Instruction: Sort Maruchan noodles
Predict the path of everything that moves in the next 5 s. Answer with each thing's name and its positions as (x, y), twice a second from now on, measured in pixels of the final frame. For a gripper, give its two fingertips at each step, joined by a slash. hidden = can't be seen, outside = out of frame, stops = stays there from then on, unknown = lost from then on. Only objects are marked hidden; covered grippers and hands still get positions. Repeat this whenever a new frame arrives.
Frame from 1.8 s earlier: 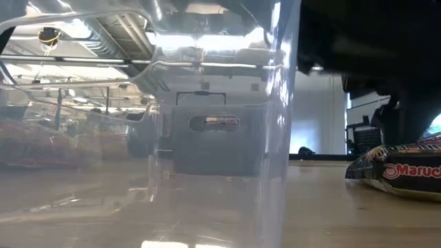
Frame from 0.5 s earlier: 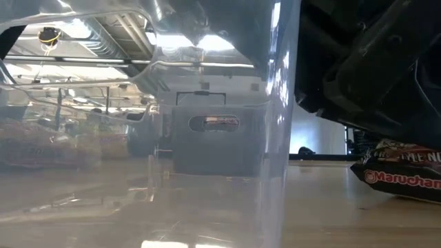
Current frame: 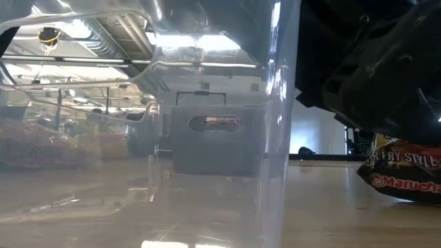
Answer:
clear plastic bin: (141, 127) (125, 131) stops
black Maruchan stir-fry noodle pack: (415, 168) (425, 158) (408, 135) (350, 105) (277, 72) (234, 82) (227, 117) (226, 132) stops
robot's left gripper: (403, 126)/(438, 140) (346, 63)/(359, 77) (223, 39)/(219, 42) (143, 38)/(135, 32) (140, 61)/(134, 58) (154, 72)/(153, 71) (157, 72)/(155, 71) (158, 71)/(156, 70) (158, 71)/(157, 70) (160, 75)/(158, 75) (156, 126)/(154, 128)
robot's right gripper: (424, 134)/(410, 152) (427, 131)/(414, 147) (392, 96)/(379, 110) (343, 66)/(336, 74) (252, 30)/(252, 34) (224, 61)/(225, 62) (225, 98)/(226, 98) (227, 112)/(228, 112) (223, 122)/(223, 122) (240, 92)/(240, 97) (287, 92)/(283, 96)

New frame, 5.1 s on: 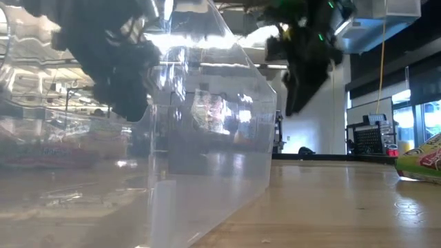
clear plastic bin: (123, 131) (123, 131) (123, 131) (125, 130) (144, 124) (187, 122) (203, 126) stops
pink and green Maruchan lime chili pack: (433, 160) (433, 160) (433, 160) (433, 160) (433, 160) (433, 160) (433, 160) (433, 160) (431, 161) (421, 165) (416, 168)
robot's left gripper: (164, 130)/(163, 132) (186, 142)/(187, 145) (166, 136)/(166, 138) (111, 148)/(94, 141) (129, 164)/(114, 157) (153, 155)/(146, 150) (137, 139)/(126, 133) (131, 138)/(119, 131) (128, 140)/(114, 132) (128, 140)/(114, 132) (131, 139)/(118, 131)
robot's right gripper: (294, 116)/(289, 118) (268, 142)/(267, 143) (291, 133)/(289, 135) (318, 137)/(306, 146) (291, 146)/(289, 156) (272, 153)/(277, 157) (339, 101)/(334, 111) outside outside outside (417, 108)/(399, 124)

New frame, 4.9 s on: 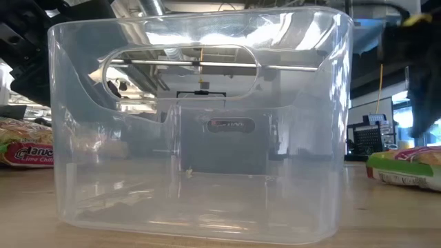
pink and green Maruchan lime chili pack: (416, 168) (417, 169) (422, 173) (423, 174) (423, 162) (411, 151) (397, 163) (396, 165) stops
robot's left gripper: (130, 139)/(118, 131) (131, 139)/(118, 132) (130, 139)/(117, 132) (130, 139)/(117, 132) (132, 138)/(119, 130) (137, 130)/(125, 120) (141, 127)/(129, 117) (142, 127)/(130, 117) (142, 127)/(131, 117) (170, 80)/(160, 62) (184, 62)/(176, 42)
robot's right gripper: (427, 119)/(414, 133) (417, 150)/(391, 154) outside/(410, 180) (436, 176)/(433, 177) (423, 143)/(423, 143) (400, 115)/(400, 115) (362, 113)/(362, 113) (410, 132)/(405, 133) (401, 133)/(392, 139) (405, 151)/(406, 165) (386, 141)/(385, 161)

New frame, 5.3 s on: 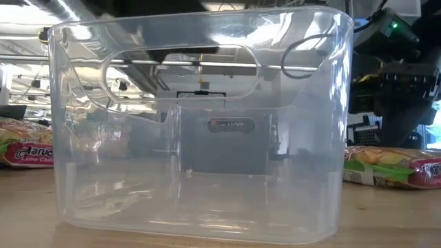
clear plastic bin: (203, 126) (203, 126) (199, 126) (195, 126) (192, 125) (192, 125) (192, 125) (192, 125) (192, 125) (174, 125) (145, 125)
pink and green Maruchan lime chili pack: (393, 167) (393, 167) (392, 167) (391, 167) (390, 166) (392, 166) (392, 166) (391, 167) (391, 167) (387, 167) (381, 166)
robot's left gripper: (221, 47)/(222, 27) (317, 82)/(334, 69) (363, 136)/(386, 130) (355, 157)/(377, 154) (355, 158)/(377, 155) (359, 156)/(380, 153) (358, 155)/(380, 153) (362, 155)/(385, 152) (361, 134)/(382, 128) (304, 106)/(314, 99) (270, 39)/(273, 17)
robot's right gripper: (381, 153)/(383, 171) (382, 157)/(381, 174) (382, 157)/(381, 174) (395, 152)/(392, 172) (390, 144)/(386, 168) (433, 139)/(419, 171) (385, 146)/(376, 171) (394, 154)/(389, 165) (388, 160)/(388, 160) (392, 156)/(392, 156) (386, 152)/(386, 152)

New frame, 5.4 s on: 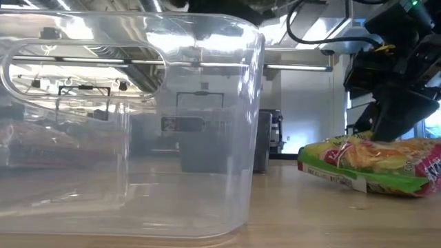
clear plastic bin: (121, 125) (121, 125) (121, 125) (121, 125) (121, 125) (121, 125) (121, 125) (119, 124) (116, 124) (112, 123) (108, 123)
pink and green Maruchan lime chili pack: (376, 166) (371, 162) (361, 164) (366, 167) (367, 167) (367, 167) (367, 167) (366, 167) (366, 166) (361, 162) (355, 153)
robot's left gripper: (263, 19)/outside (254, 18)/outside (299, 33)/(309, 9) (352, 96)/(374, 82) (338, 117)/(356, 108) (335, 116)/(355, 104) (306, 147)/(322, 146) (305, 165)/(319, 167) (310, 162)/(325, 163) (307, 162)/(321, 164) (311, 158)/(323, 164)
robot's right gripper: (373, 144)/(373, 144) (363, 136)/(363, 136) (356, 131)/(353, 138) (408, 134)/(401, 162) (383, 142)/(385, 166) (404, 143)/(403, 168) (387, 146)/(387, 167) (396, 137)/(394, 163) (403, 154)/(404, 179) (374, 143)/(368, 171) (348, 107)/(341, 141)

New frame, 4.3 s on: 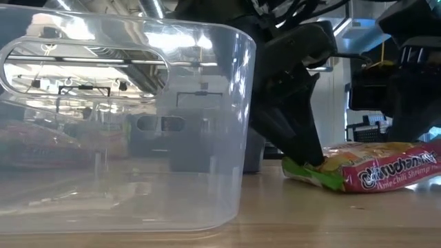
pink and green Maruchan lime chili pack: (365, 166) (355, 156) (355, 147) (358, 145) (348, 122) (305, 68) (277, 48) (269, 50) (260, 51) (252, 51) (252, 49)
robot's left gripper: (308, 163)/(321, 164) (310, 160)/(323, 165) (310, 156)/(324, 162) (321, 146)/(336, 150) (291, 78)/(299, 74) (239, 30)/(239, 20) (223, 17)/(227, 5) (233, 25)/(239, 8) (246, 40)/(251, 28) (240, 51)/(242, 41) (244, 47)/(245, 41)
robot's right gripper: (384, 144)/(378, 174) (359, 130)/(354, 159) (352, 121)/(346, 152) (346, 130)/(344, 155) (352, 113)/(347, 127) (301, 39)/(295, 52) (273, 43)/(269, 50) (264, 59)/(261, 63) (246, 54)/(244, 57) (245, 57)/(244, 61) (246, 53)/(244, 57)

